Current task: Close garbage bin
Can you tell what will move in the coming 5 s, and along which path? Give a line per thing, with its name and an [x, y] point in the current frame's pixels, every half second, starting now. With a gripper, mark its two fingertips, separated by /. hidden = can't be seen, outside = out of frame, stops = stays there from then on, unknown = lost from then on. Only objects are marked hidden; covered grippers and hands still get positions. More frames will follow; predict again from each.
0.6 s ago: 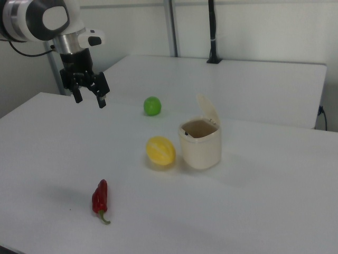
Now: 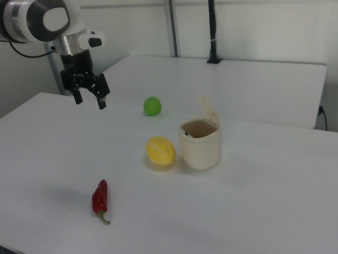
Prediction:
cream garbage bin lid: [209, 110] [209, 110] [209, 110] [209, 110] [209, 110] [209, 110] [209, 110] [208, 111] [205, 116] [203, 120] [201, 124]
black robot gripper: [79, 103]/[102, 108] [85, 107]/[98, 110] [92, 110]/[97, 111] [109, 110]/[112, 109] [149, 103]/[152, 101] [182, 98]/[185, 95] [203, 98]/[206, 94] [214, 100]/[216, 97] [202, 109]/[205, 106] [195, 117]/[198, 114] [192, 125]/[195, 122]

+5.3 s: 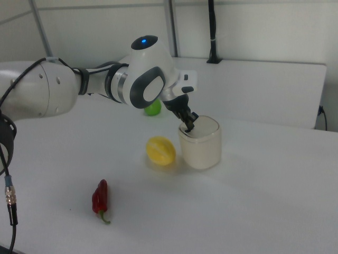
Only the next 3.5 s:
black robot gripper: [190, 130]/[193, 127] [190, 131]/[193, 128] [190, 131]/[193, 128] [180, 127]/[183, 124] [159, 119]/[162, 116] [137, 110]/[141, 108] [115, 105]/[121, 104] [93, 102]/[103, 104]

